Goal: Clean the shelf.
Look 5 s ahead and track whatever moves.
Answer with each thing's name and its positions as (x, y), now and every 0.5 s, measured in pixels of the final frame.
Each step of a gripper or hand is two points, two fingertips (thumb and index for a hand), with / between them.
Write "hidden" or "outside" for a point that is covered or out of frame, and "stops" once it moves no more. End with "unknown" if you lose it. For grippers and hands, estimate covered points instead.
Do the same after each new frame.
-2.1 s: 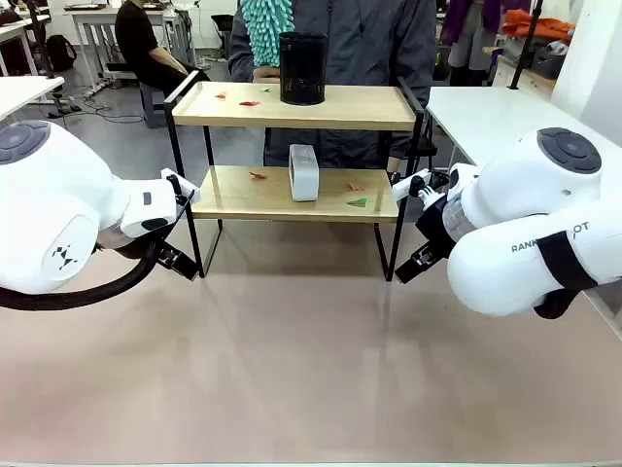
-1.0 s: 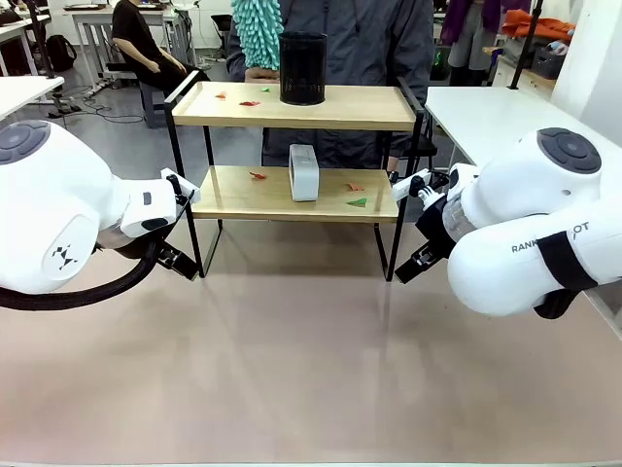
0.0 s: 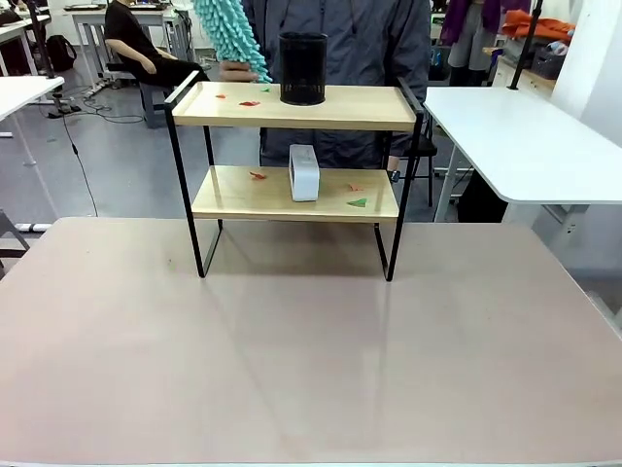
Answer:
teal microfiber duster: (224, 26) (192, 24) (113, 66) (93, 84) (89, 94) (90, 96) stops
hand on the left: (240, 60)/(249, 66) (210, 54)/(216, 60) (175, 57)/(172, 72) (163, 59)/(158, 77) (158, 61)/(154, 80) stops
robot's left gripper: outside outside outside outside outside outside outside outside (36, 86)/(46, 142) (63, 63)/(73, 124) (60, 62)/(71, 122)

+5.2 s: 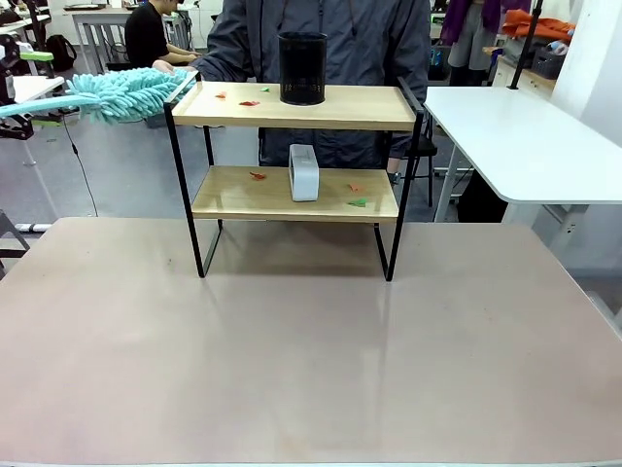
teal microfiber duster: (92, 98) (92, 98) (91, 98) (90, 94) (80, 71) (14, 19) (49, 156) (50, 165) (52, 175) (53, 185) (53, 185)
white rounded box: (303, 172) (303, 172) (303, 172) (303, 172) (303, 172) (303, 172) (303, 172) hidden hidden hidden (348, 21)
hand on the left: (155, 63)/(152, 83) (155, 63)/(152, 83) (156, 63)/(152, 82) (156, 69)/(154, 91) (143, 101)/(163, 142) (242, 176)/(235, 188) (231, 179)/(224, 191) (243, 178)/(237, 190) (255, 178)/(249, 190) (267, 177)/(261, 190) (284, 178)/(278, 190)
hand on the right: (386, 194)/(391, 205) (386, 194)/(391, 205) (386, 194)/(391, 205) (386, 194)/(391, 205) (386, 194)/(391, 205) (370, 190)/(375, 201) (366, 191)/(371, 202) (366, 160)/(366, 171) (365, 130)/(361, 140) (364, 99)/(356, 109) (372, 33)/(330, 35)
robot's left gripper: (57, 62)/(68, 121) (73, 94)/(74, 103) (72, 90)/(75, 109) (74, 99)/(76, 107) (48, 81)/(51, 89) outside outside outside stops

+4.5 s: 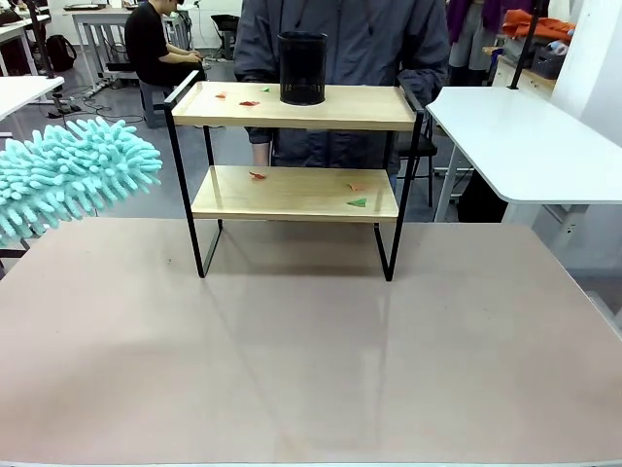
teal microfiber duster: (53, 185) (53, 185) (90, 274) (136, 261) (140, 254) (140, 217) (150, 191) (173, 195) (192, 197) (216, 195) (245, 191)
white rounded box: hidden (348, 21) (317, 16) (306, 17) (311, 14) (336, 13) (358, 12) (365, 11) stops
red paper scrap: (258, 176) (258, 176) (258, 176) (258, 176) (258, 176) (258, 176) (258, 176) (258, 176) (258, 176) (267, 175) (286, 176)
hand on the left: (267, 177)/(261, 190) (284, 178)/(278, 190) (255, 178)/(249, 190) (249, 180)/(242, 192) (248, 179)/(241, 191) (264, 178)/(258, 190) (280, 178)/(273, 190) (285, 178)/(278, 190) (286, 178)/(280, 190) (287, 178)/(280, 190) outside
hand on the right: (364, 99)/(356, 109) (372, 33)/(330, 35) (329, 14)/(306, 21) (317, 21)/(297, 26) (322, 15)/(302, 23) (346, 10)/(326, 17) (368, 7)/(347, 12) (376, 4)/(355, 10) stops
robot's left gripper: outside outside outside (61, 294)/(59, 294) (62, 295)/(61, 295) (103, 234)/(98, 235) (130, 216)/(124, 218) (159, 230)/(152, 231) (182, 231)/(175, 232) (205, 235)/(198, 235) (240, 224)/(234, 224)

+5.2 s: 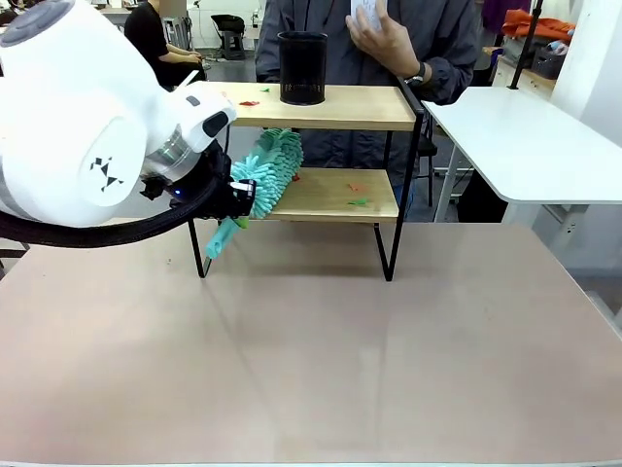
teal microfiber duster: (257, 189) (275, 196) (298, 206) (322, 216) (311, 220) (291, 229) (228, 255) (166, 281) (115, 258) (72, 202) (29, 146)
white rounded box: (368, 10) (367, 10) (367, 10) (366, 10) (370, 10) (372, 10) (372, 10) (372, 10) (365, 43) (354, 98) (343, 153)
red paper scrap: (294, 177) hidden hidden hidden hidden hidden hidden (331, 359) stops
orange paper scrap: (355, 187) (355, 187) (371, 193) (387, 198) (393, 236) (398, 267) stops
green paper scrap: (358, 202) (358, 202) (367, 204) (376, 206) (370, 244) (365, 274) stops
hand on the right: (379, 2)/(360, 7) (378, 2)/(359, 6) (378, 2)/(358, 6) (377, 2)/(357, 6) (381, 1)/(361, 6) (384, 1)/(364, 6) (384, 1)/(364, 7) (384, 2)/(364, 8) (378, 32)/(363, 44) (368, 83)/(361, 102) (358, 134)/(360, 161)
robot's left gripper: (250, 225)/(243, 225) (265, 233)/(259, 233) (281, 241)/(275, 240) (302, 257)/(296, 256) (286, 262)/(281, 258) (254, 253)/(250, 249) (163, 294)/(162, 290) (40, 316)/(46, 313) outside outside outside

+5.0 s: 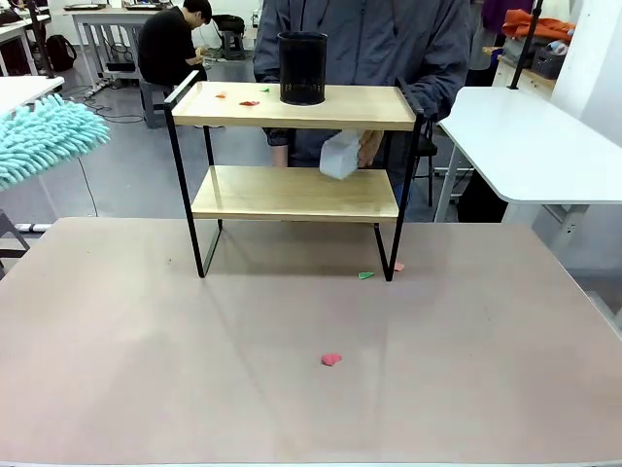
teal microfiber duster: (29, 146) (23, 124) (23, 124) (23, 124) (17, 58) (15, 6) (34, 9) (98, 33) (152, 51) (182, 66) (197, 83)
white rounded box: (343, 153) (355, 172) stops
black mesh pen holder: (302, 68) (302, 68) (302, 68) (318, 17) (311, 12) (306, 9) (305, 8) (315, 7) (340, 5) (365, 4) (379, 4)
hand on the left: (286, 178)/(280, 190) (283, 178)/(277, 190) (280, 178)/(274, 190) (271, 179)/(264, 191) (257, 180)/(250, 192) (246, 181)/(239, 193) (244, 180)/(238, 192) (250, 179)/(244, 191) (269, 178)/(262, 190) (285, 178)/(278, 190) (292, 179)/(285, 190)
hand on the right: (358, 134)/(360, 161) (337, 135)/(374, 146) (318, 32)/(328, 45) (321, 3)/(324, 13) (312, 2)/(313, 12) (305, 1)/(305, 11) (304, 1)/(304, 10) (316, 0)/(314, 6) (343, 0)/(340, 3) (372, 0)/(367, 9) (387, 0)/(381, 9)
robot's left gripper: outside outside outside outside outside outside outside (78, 56)/(70, 60) (140, 73)/(133, 76) (175, 95)/(167, 97) (186, 118)/(179, 119)

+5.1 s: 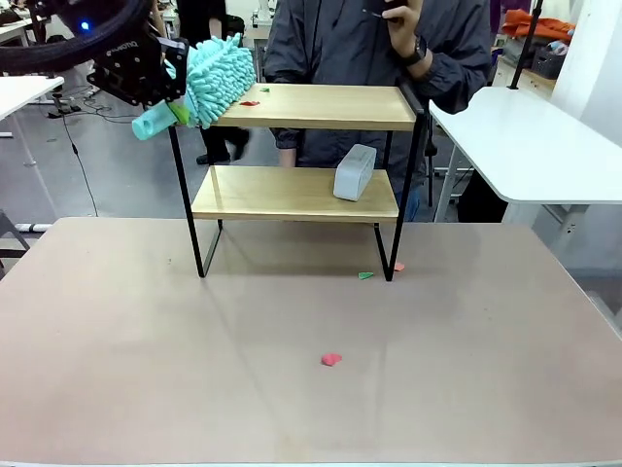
teal microfiber duster: (199, 87) (224, 95) (245, 112) (224, 128) (179, 92) (21, 38) (10, 156) (12, 147) (12, 143) (38, 162) (82, 193)
black mesh pen holder: (382, 4) (368, 5) (363, 6) (361, 8) (354, 8) (342, 14) (312, 47) (307, 68) stops
red paper scrap: (250, 103) (274, 109) (320, 245) (355, 282) stops
orange paper scrap: hidden hidden (323, 146) (349, 320) stops
green paper scrap: (265, 90) hidden (366, 133) (389, 291) stops
hand on the left: (294, 179)/(287, 191) (288, 178)/(281, 190) (284, 178)/(277, 190) outside (279, 178)/(273, 190) (276, 178)/(269, 190) (270, 178)/(263, 190) (265, 178)/(258, 190) (266, 178)/(259, 190) outside outside
hand on the right: (389, 0)/(384, 9) (374, 0)/(370, 3) (368, 0)/(365, 5) (365, 0)/(362, 10) (358, 0)/(354, 10) (347, 2)/(345, 11) (320, 17)/(326, 27) (335, 22)/(334, 43) (372, 92)/(371, 120) (393, 160)/(396, 185) (400, 187)/(404, 205)
robot's left gripper: (190, 120)/(183, 121) (208, 128)/(201, 129) (207, 138)/(202, 139) (152, 144)/(152, 146) (133, 108)/(134, 112) outside outside outside outside outside outside

